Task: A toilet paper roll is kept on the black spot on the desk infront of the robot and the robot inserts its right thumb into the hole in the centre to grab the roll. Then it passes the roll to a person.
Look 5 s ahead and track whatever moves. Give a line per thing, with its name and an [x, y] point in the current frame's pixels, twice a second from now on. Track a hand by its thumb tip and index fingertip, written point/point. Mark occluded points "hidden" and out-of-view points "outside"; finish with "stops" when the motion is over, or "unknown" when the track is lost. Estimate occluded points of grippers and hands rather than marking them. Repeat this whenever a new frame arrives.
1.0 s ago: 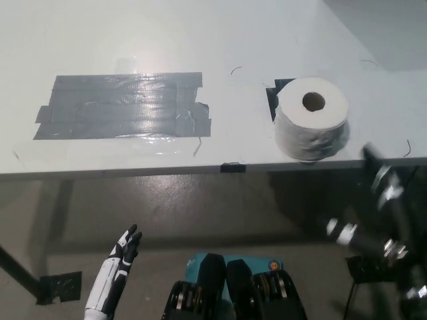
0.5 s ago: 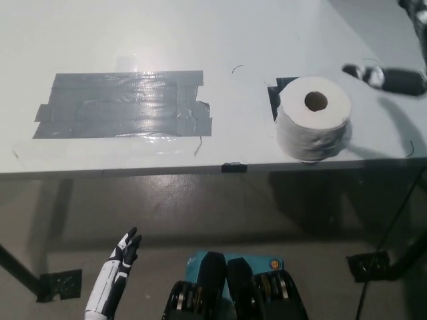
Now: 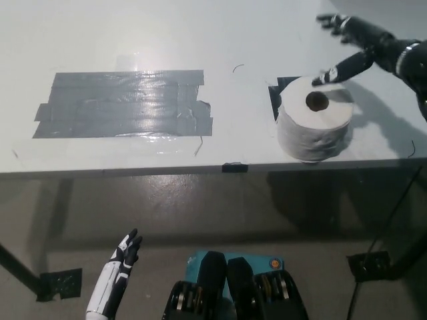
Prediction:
white toilet paper roll: [314, 119] [316, 119] [316, 119] [316, 121] [315, 122] [314, 123] [311, 121] [313, 108] [331, 99] [342, 89] [354, 47]
left robot hand: [134, 248]/[136, 229] [134, 247]/[136, 229] [136, 242]/[137, 222] [137, 239]/[138, 218] [137, 238]/[139, 215] [138, 234]/[139, 210] [139, 226]/[139, 202] [139, 225]/[140, 200] [140, 222]/[141, 198] [141, 217]/[142, 193] [146, 191]/[147, 167]
right robot hand: [312, 83]/[317, 18] [320, 107]/[304, 69] [322, 102]/[302, 65] [317, 109]/[309, 74] [317, 112]/[307, 75] [311, 113]/[300, 84] [308, 110]/[300, 82] [320, 100]/[315, 74] [343, 107]/[343, 88] [340, 107]/[354, 81] [353, 68]/[366, 44]

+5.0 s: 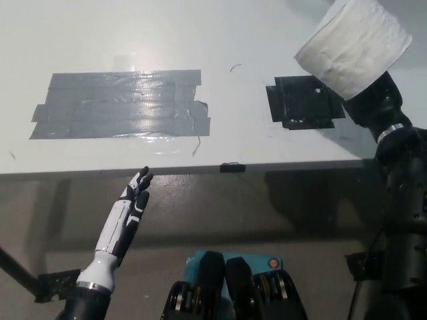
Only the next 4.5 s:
white toilet paper roll: [354, 47] [336, 48] [301, 41] [273, 32] [254, 43] [240, 56] [233, 57] hidden hidden hidden
left robot hand: [146, 191]/[147, 167] [146, 189]/[147, 164] [148, 190]/[148, 165] [149, 190]/[150, 165] [151, 188]/[151, 163] stops
right robot hand: [353, 68]/[366, 44] [338, 65]/[348, 41] [314, 55]/[323, 29] [288, 37]/[304, 15] [267, 46]/[284, 19] [252, 61]/[267, 24] [254, 55]/[268, 14] [282, 33]/[307, 2] [296, 113]/[319, 30] [297, 200]/[313, 136]
human hand: outside [220, 27]/[238, 90] [211, 61]/[229, 120] [200, 43]/[221, 103] [209, 27]/[217, 88] [210, 28]/[211, 88] [202, 31]/[204, 88] outside outside outside

